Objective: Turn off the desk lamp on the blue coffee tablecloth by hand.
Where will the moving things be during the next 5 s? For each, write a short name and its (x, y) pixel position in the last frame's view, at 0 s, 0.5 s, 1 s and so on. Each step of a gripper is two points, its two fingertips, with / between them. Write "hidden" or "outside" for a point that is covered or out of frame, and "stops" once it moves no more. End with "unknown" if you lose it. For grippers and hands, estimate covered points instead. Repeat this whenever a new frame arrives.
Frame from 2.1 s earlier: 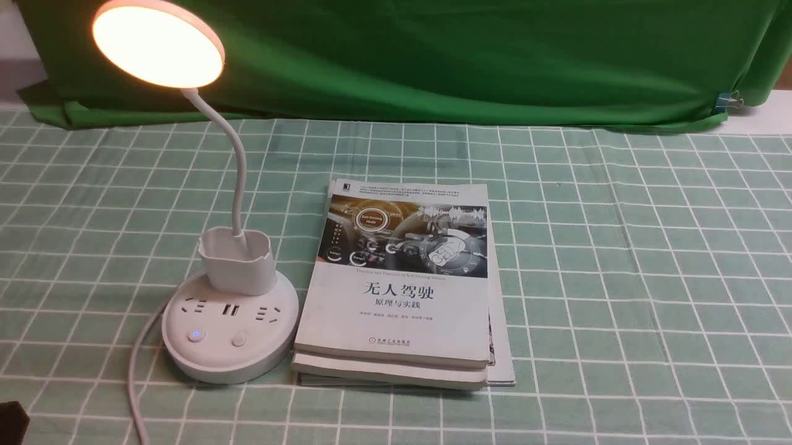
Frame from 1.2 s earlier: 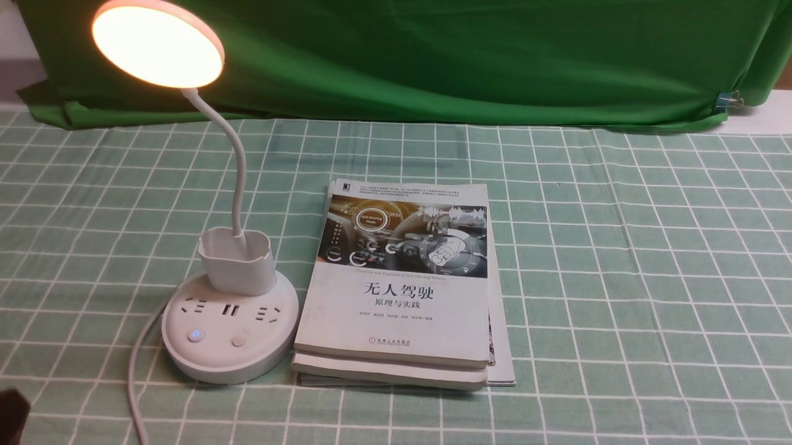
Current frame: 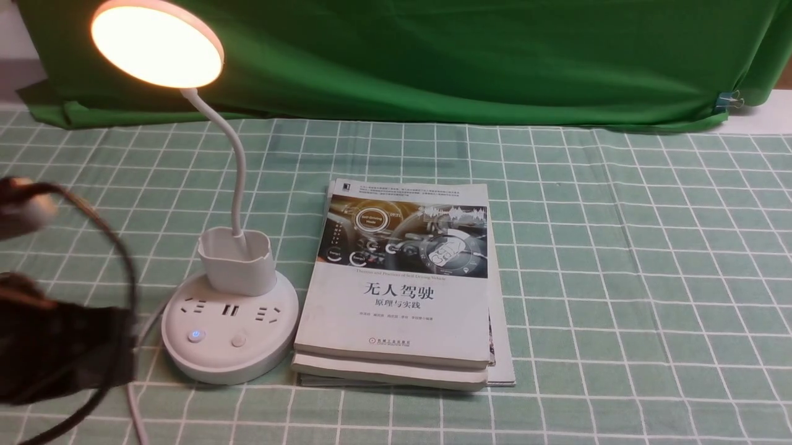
robot's left gripper: (124, 367)/(125, 367) (249, 365)/(249, 365) (236, 328)/(236, 328) (243, 343)/(244, 343) (239, 322)/(240, 322) (241, 345)/(242, 345) (236, 336)/(237, 336) (239, 347)/(240, 347) stops

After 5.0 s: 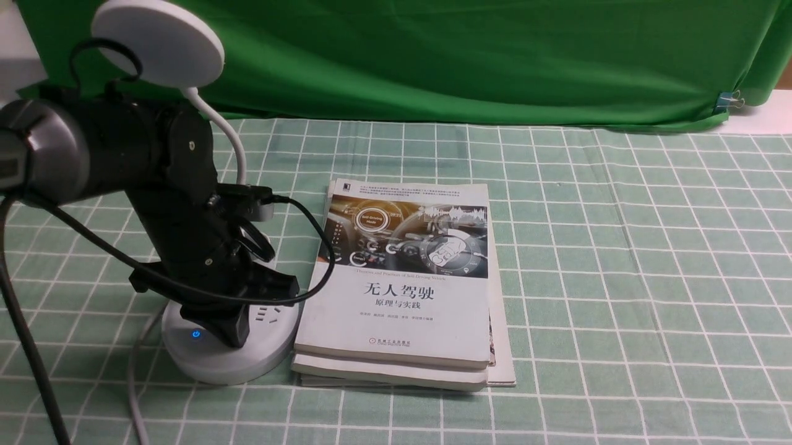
robot's left gripper: (241, 346)/(242, 346) (240, 340)/(241, 340) (198, 346)/(199, 346) (119, 381)/(120, 381) (99, 403)/(101, 403) (98, 399)/(99, 400) outside (18, 416)/(20, 416) (22, 422)/(23, 422) stops

